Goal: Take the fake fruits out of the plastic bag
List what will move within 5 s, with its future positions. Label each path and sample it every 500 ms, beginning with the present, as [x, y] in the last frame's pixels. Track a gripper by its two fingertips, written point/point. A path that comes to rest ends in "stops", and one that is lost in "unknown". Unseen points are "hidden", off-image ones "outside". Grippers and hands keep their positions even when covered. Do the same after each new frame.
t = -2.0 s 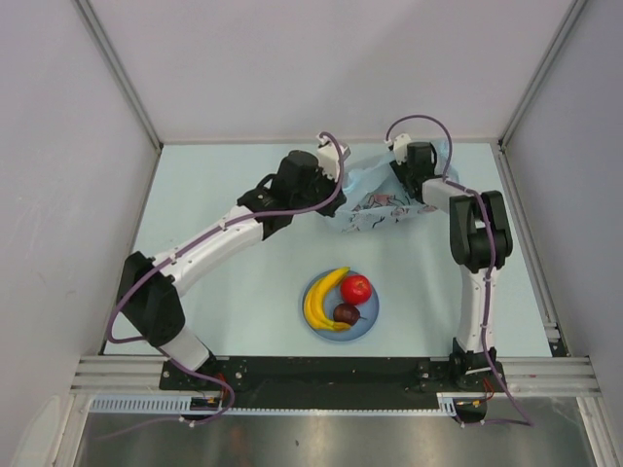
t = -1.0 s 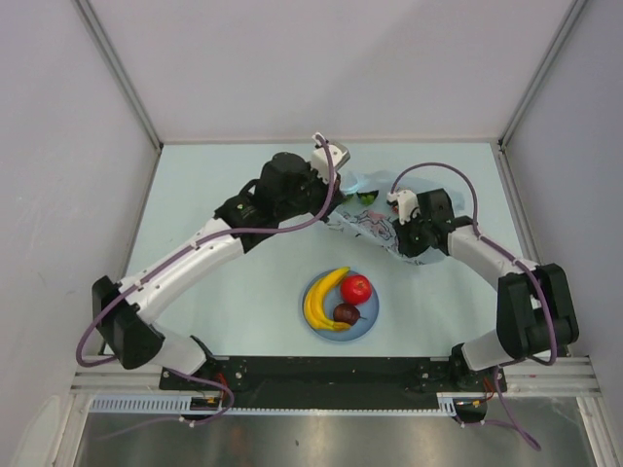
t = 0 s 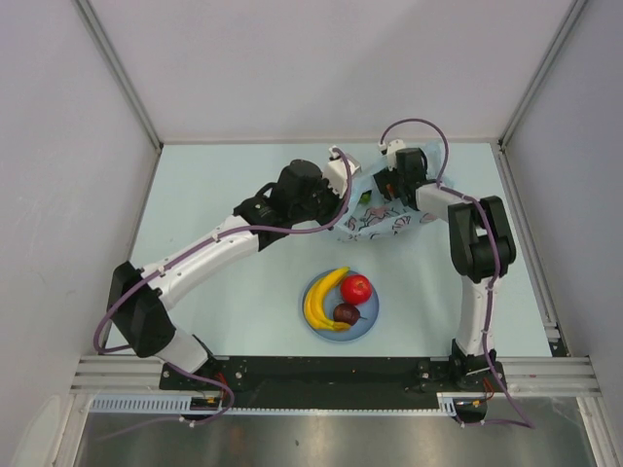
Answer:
light blue printed plastic bag: [389, 197] [394, 194] [394, 199] [391, 206] [389, 200] [368, 211] [368, 212] [368, 213] [366, 216] [362, 219] [361, 213]
red-orange mango: [391, 191] [404, 180] [402, 209] [389, 211] [365, 289] [369, 315] [366, 313] stops
round green fruit: [365, 198] hidden hidden hidden [350, 197] [342, 202] [342, 203] [342, 203] hidden hidden hidden
dark purple plum-like fruit: [347, 313] [347, 313] [347, 313] [347, 313] [347, 313] [346, 313] [340, 311] [335, 308] stops
robot's left gripper: [347, 209]/[347, 209] [352, 217]/[352, 217] [345, 220]/[345, 220] [337, 220]/[337, 220] [316, 204]/[316, 204] [298, 203]/[298, 203] [300, 208]/[300, 208] [302, 210]/[302, 210] [304, 212]/[304, 212] [306, 207]/[306, 207] [302, 207]/[302, 207]
robot's right gripper: [389, 191]/[415, 180] [397, 173]/[414, 167] [393, 195]/[412, 187] [388, 214]/[404, 198] [371, 303]/[372, 281] [376, 327]/[374, 305] [368, 319]/[367, 297] [374, 320]/[374, 286] [369, 210]/[372, 206] [372, 267]/[373, 265] [350, 214]/[364, 201]

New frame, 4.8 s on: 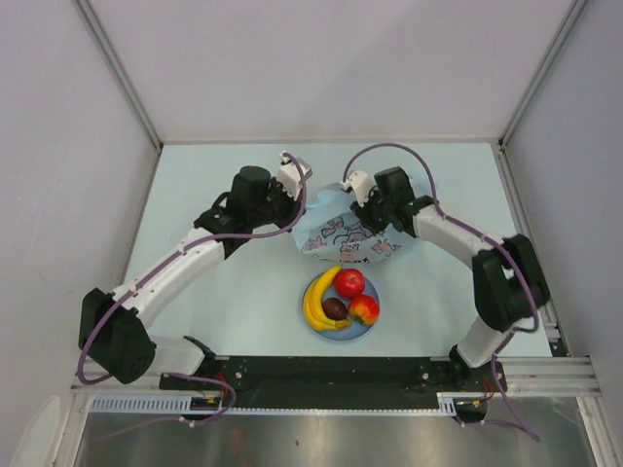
light blue printed plastic bag: [360, 220] [362, 206] [370, 192] [372, 187] [374, 188] [377, 181] [364, 181] [357, 186] [364, 192] [366, 200] [367, 197]
round green fruit: hidden [343, 197] [338, 194] hidden hidden [351, 171] [352, 182] [352, 247] [359, 309] hidden hidden
robot's left gripper: [304, 210]/[304, 210] [306, 187]/[306, 187] [318, 151]/[318, 151] [342, 134]/[342, 134] [353, 141]/[353, 141] [342, 136]/[342, 136] [333, 143]/[333, 143] [322, 164]/[322, 164] [321, 171]/[321, 171] [324, 184]/[324, 184] [323, 186]/[323, 186]
robot's right gripper: [362, 225]/[367, 219] [352, 199]/[367, 188] [344, 192]/[351, 184] [331, 198]/[350, 180] [328, 183]/[340, 174] [347, 173]/[356, 166] [354, 181]/[361, 169] [340, 251]/[340, 231] [363, 331]/[357, 312] [340, 310]/[337, 291] [333, 301]/[331, 283]

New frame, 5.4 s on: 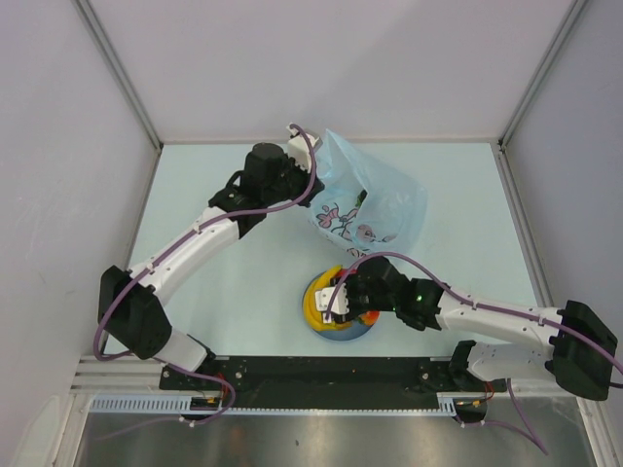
dark mangosteen with green cap: [360, 197] [360, 197] [360, 197] hidden hidden hidden hidden hidden hidden hidden [363, 185]
robot's left gripper: [324, 186]/[324, 186] [329, 189]/[329, 189] [329, 189]/[329, 189] [328, 188]/[328, 188] [323, 195]/[323, 195] [322, 199]/[322, 199] [321, 191]/[321, 191] [323, 189]/[323, 189] [325, 188]/[325, 188] [327, 186]/[327, 186] [321, 180]/[321, 180]
robot's right gripper: [336, 303]/[333, 285] [334, 310]/[331, 276] [334, 274]/[346, 235] [349, 231]/[360, 219] [369, 211]/[384, 200] [357, 216]/[374, 199] [349, 205]/[370, 188] [351, 198]/[373, 179] [362, 204]/[384, 186] [369, 203]/[385, 190] [359, 182]/[373, 164]

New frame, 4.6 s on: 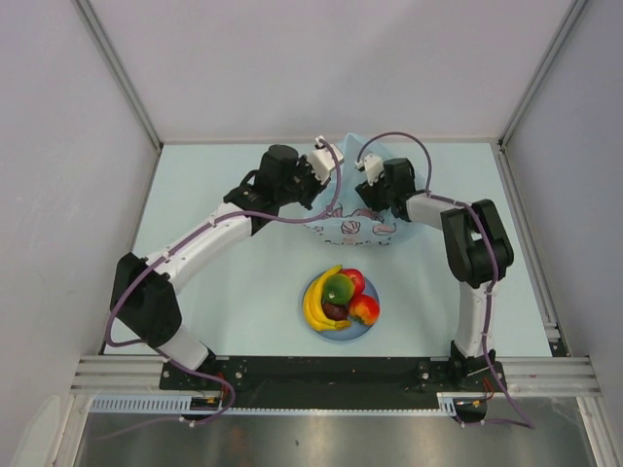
light blue printed plastic bag: [364, 194] [372, 195] [356, 189] [334, 200] [336, 204] [332, 204] [326, 207] [322, 211] stops
dark mangosteen with green cap: hidden [363, 185] [354, 219] hidden hidden hidden hidden hidden hidden hidden hidden
robot's left gripper: [326, 186]/[326, 186] [321, 178]/[321, 178] [305, 150]/[305, 150] [289, 175]/[289, 175] [290, 187]/[290, 187] [280, 191]/[280, 191] [272, 191]/[272, 191] [268, 195]/[268, 195] stops
robot's right gripper: [368, 203]/[384, 189] [357, 186]/[370, 168] [350, 227]/[355, 203] [352, 308]/[347, 280] [355, 321]/[340, 299] [353, 322]/[333, 307] [352, 326]/[329, 317] [352, 326]/[329, 317] [366, 339]/[342, 331] [367, 337]/[344, 328] [367, 334]/[341, 323]

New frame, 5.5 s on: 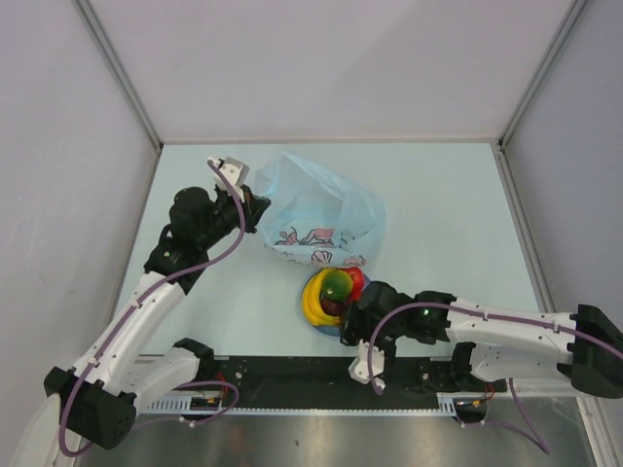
light blue printed plastic bag: [322, 213] [322, 213] [322, 213] [322, 213] [322, 213] [322, 213] [322, 213] [322, 213] [322, 213] [323, 213] [305, 179]
robot's left gripper: [269, 200]/[269, 200] [270, 200]/[270, 200] [271, 200]/[271, 200] [271, 201]/[271, 201] [271, 201]/[271, 201] [272, 201]/[272, 201] [272, 201]/[272, 201] [272, 201]/[272, 201] [272, 201]/[272, 201] [274, 200]/[274, 200] [252, 112]/[252, 112]
robot's right gripper: [367, 334]/[340, 320] [367, 336]/[342, 317] [371, 339]/[348, 317] [364, 340]/[345, 315] [363, 333]/[348, 306] [365, 336]/[349, 306] [364, 339]/[348, 307] [364, 333]/[349, 301] [363, 339]/[346, 306] [366, 340]/[349, 307] [366, 279]/[372, 241]

